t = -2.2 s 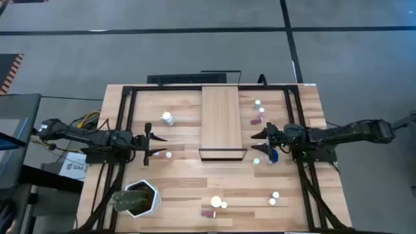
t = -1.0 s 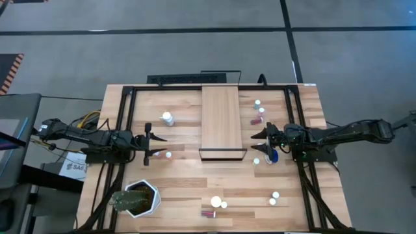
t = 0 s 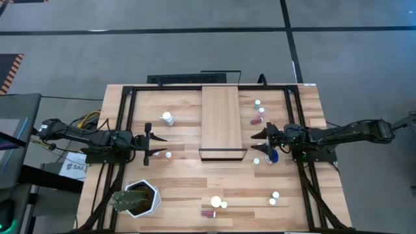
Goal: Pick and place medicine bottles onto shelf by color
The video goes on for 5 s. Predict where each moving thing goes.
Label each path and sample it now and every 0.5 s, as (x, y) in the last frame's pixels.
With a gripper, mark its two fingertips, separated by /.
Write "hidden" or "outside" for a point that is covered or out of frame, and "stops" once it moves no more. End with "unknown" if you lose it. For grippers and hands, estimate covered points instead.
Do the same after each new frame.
large white medicine bottle: (168, 118) (168, 118) (168, 118) (168, 118) (168, 118) (168, 118) (168, 118) (168, 118) (168, 118) (187, 113) (198, 110)
robot's left gripper: (168, 142)/(167, 149) (167, 135)/(167, 142) (164, 125)/(167, 132) (172, 116)/(175, 123) (175, 115)/(178, 121) (166, 111)/(171, 117) (162, 110)/(170, 117) (164, 113)/(171, 119) (167, 114)/(171, 118) (187, 107)/(191, 111) (205, 103)/(207, 108)

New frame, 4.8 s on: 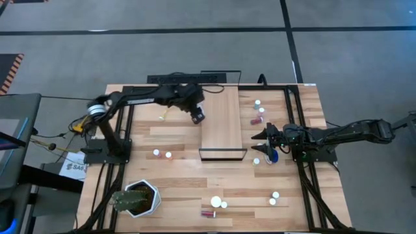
large white medicine bottle: (198, 110) hidden hidden (209, 95) stops
robot's left gripper: (198, 107)/(201, 112) (207, 96)/(210, 101) (207, 89)/(211, 94) (207, 87)/(212, 93) (208, 80)/(211, 88) (189, 92)/(193, 100) (182, 91)/(186, 99) (180, 90)/(184, 97) (186, 88)/(190, 96) stops
robot's right gripper: (251, 147)/(251, 138) (251, 147)/(251, 138) (251, 148)/(252, 138) (251, 148)/(251, 138) (251, 148)/(251, 138) (251, 148)/(251, 138) (252, 149)/(253, 140) (252, 149)/(253, 141) (252, 148)/(252, 139) (256, 130)/(255, 120) (252, 113)/(255, 106)

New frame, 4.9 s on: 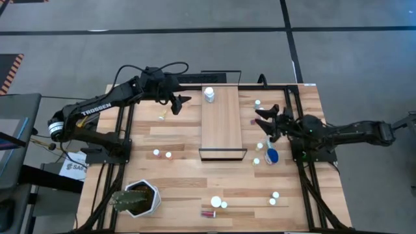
robot's right gripper: (255, 118)/(255, 109) (261, 107)/(270, 107) (259, 113)/(268, 113) (256, 113)/(265, 113) (255, 111)/(263, 110) (257, 111)/(261, 111) (248, 104)/(253, 103) (234, 97)/(239, 95) (222, 94)/(226, 92) (217, 93)/(222, 90) (217, 93)/(222, 90)

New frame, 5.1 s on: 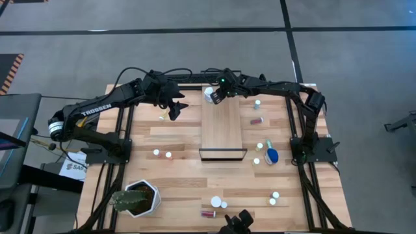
robot's right gripper: (217, 93)/(222, 90) (222, 91)/(228, 86) (246, 106)/(252, 101) (256, 104)/(263, 100) (255, 105)/(262, 101) (255, 104)/(260, 101) (252, 103)/(257, 100) (234, 96)/(239, 92) (233, 90)/(237, 86) (230, 94)/(233, 90) (224, 94)/(227, 89)

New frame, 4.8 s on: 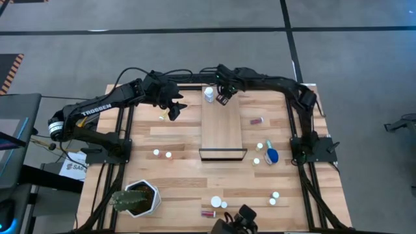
robot's left gripper: (183, 98)/(186, 106) (182, 98)/(186, 106) (182, 98)/(186, 106) (180, 99)/(184, 107) (170, 121)/(174, 128) (154, 141)/(160, 148) (152, 148)/(158, 154) (153, 149)/(159, 154) (155, 151)/(158, 154) (160, 145)/(163, 147) (171, 126)/(174, 129)
robot's right gripper: (225, 94)/(229, 90) (224, 94)/(227, 89) (224, 93)/(229, 86) (236, 94)/(242, 87) (250, 105)/(256, 98) (254, 117)/(260, 111) (251, 121)/(256, 114) (250, 120)/(255, 113) (249, 120)/(255, 113) (250, 119)/(255, 112) (255, 111)/(260, 104)

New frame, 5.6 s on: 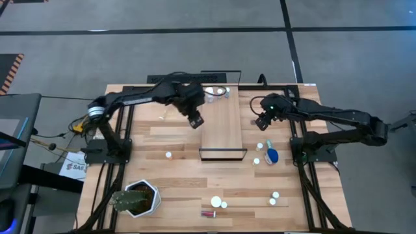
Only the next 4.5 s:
robot's left gripper: (196, 115)/(198, 118) (201, 108)/(203, 112) (203, 106)/(204, 109) (205, 106)/(206, 109) (206, 105)/(207, 108) (203, 103)/(205, 106) (203, 104)/(205, 107) (203, 103)/(205, 107) (204, 100)/(206, 105) (177, 101)/(180, 105)

